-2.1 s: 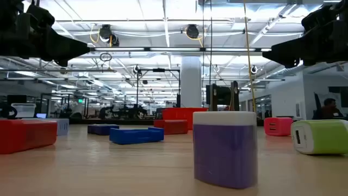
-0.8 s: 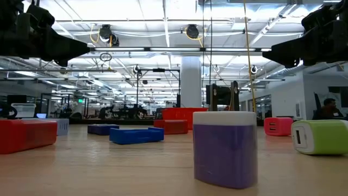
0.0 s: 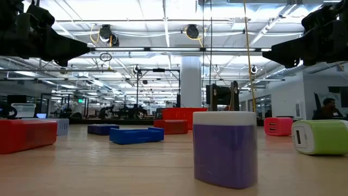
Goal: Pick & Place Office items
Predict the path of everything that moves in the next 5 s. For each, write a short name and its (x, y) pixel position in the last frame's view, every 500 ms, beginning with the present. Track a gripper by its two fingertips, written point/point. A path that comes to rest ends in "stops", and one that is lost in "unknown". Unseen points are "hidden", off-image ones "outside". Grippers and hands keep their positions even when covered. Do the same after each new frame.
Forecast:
robot's right gripper: (271, 76)/(264, 79) (271, 76)/(264, 79) (271, 76)/(264, 79) (271, 73)/(264, 77) (267, 60)/(263, 75) (263, 68)/(262, 80) (250, 62)/(247, 71) (265, 120)/(252, 116) (290, 139)/(270, 133) (291, 139)/(273, 135) (287, 144)/(272, 139)

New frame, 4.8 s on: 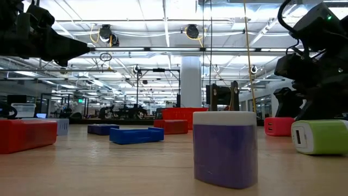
pink USB charger: (279, 126) (279, 126) (278, 126) (278, 126) (277, 126) (277, 126) (261, 107) (233, 74) (229, 68) (225, 62) (209, 63)
robot's left gripper: (90, 50)/(88, 47) (90, 50)/(88, 47) (90, 50)/(88, 47) (90, 50)/(88, 47) (90, 50)/(88, 47) (90, 50)/(88, 47) (90, 50)/(88, 47) (90, 50)/(88, 47) (90, 36)/(87, 32) (92, 41)/(90, 35) (107, 61)/(107, 42)
robot's right gripper: (287, 141)/(272, 136) (286, 144)/(272, 139) (285, 143)/(273, 139) (275, 135)/(268, 134) (281, 137)/(270, 135) (280, 138)/(272, 137) (262, 116)/(254, 116) (234, 85)/(230, 86) (224, 69)/(222, 72) (224, 70)/(222, 73) (213, 77)/(212, 77)

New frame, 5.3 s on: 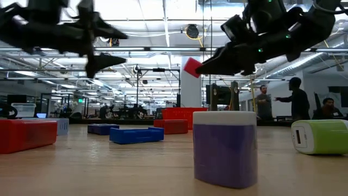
pink USB charger: (194, 67) (195, 65) (195, 65) (195, 65) (196, 66) (196, 66) (196, 66) (195, 67) (189, 62) (181, 61) (178, 79)
robot's left gripper: (130, 60)/(132, 38) (184, 67)/(192, 49) (195, 70)/(203, 52) (196, 68)/(201, 58) (196, 66)/(201, 55) (196, 68)/(201, 57) (194, 72)/(202, 56) (195, 71)/(201, 58) (190, 63)/(194, 55) (175, 62)/(180, 56) (166, 86)/(172, 82)
robot's right gripper: (194, 79)/(194, 78) (195, 77)/(196, 72) (195, 77)/(196, 72) (196, 79)/(197, 74) (196, 81)/(197, 76) (196, 79)/(197, 74) (196, 79)/(197, 73) (196, 78)/(197, 73) (200, 70)/(202, 69) (226, 58)/(225, 62) (232, 61)/(230, 66)

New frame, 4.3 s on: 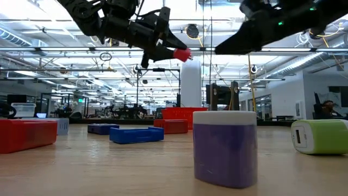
pink USB charger: (182, 54) (179, 72) (177, 90) (171, 103) hidden hidden hidden hidden hidden hidden hidden
robot's left gripper: (181, 56)/(185, 49) (168, 75)/(174, 70) (174, 98)/(181, 95) (169, 102)/(176, 101) (168, 103)/(177, 102) (166, 84)/(172, 83) (155, 40)/(158, 37) (118, 19)/(115, 9) (96, 19)/(90, 10) (92, 21)/(85, 14) (92, 32)/(86, 24)
robot's right gripper: (216, 58)/(216, 60) (232, 60)/(231, 65) (232, 60)/(230, 65) (232, 62)/(230, 67) (232, 62)/(230, 67) (232, 62)/(230, 67) (233, 55)/(232, 61) (240, 46)/(235, 55) (246, 34)/(239, 44) (246, 34)/(239, 45) (245, 31)/(238, 41)

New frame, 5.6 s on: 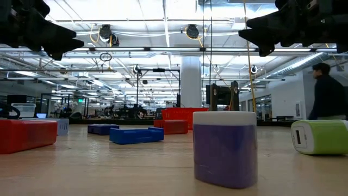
green and white USB charger: (321, 137) (321, 137) (321, 137) (321, 137) (321, 137) (321, 137) (321, 137) (318, 139) (309, 138) (300, 137) (294, 136)
robot's right gripper: (244, 34)/(238, 42) (242, 35)/(236, 43) (242, 35)/(236, 44) (233, 52)/(226, 59) (277, 73)/(252, 79) (307, 109)/(274, 112) (323, 126)/(285, 122) (337, 143)/(290, 138) (335, 163)/(283, 153) (295, 163)/(260, 150) (299, 162)/(262, 150)

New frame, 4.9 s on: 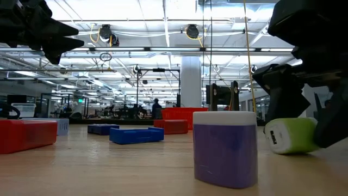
green and white USB charger: (293, 136) (298, 138) (296, 137) (296, 137) (296, 137) (299, 138) (299, 138) (301, 115) (302, 71) (311, 79) (328, 72)
robot's right gripper: (299, 162)/(262, 150) (300, 162)/(262, 150) (300, 163)/(262, 150) (298, 162)/(264, 151) (295, 161)/(270, 153) (297, 162)/(272, 154) (297, 162)/(272, 154) (297, 137)/(273, 133) (301, 92)/(276, 97) (311, 102)/(285, 105) (330, 94)/(298, 101)

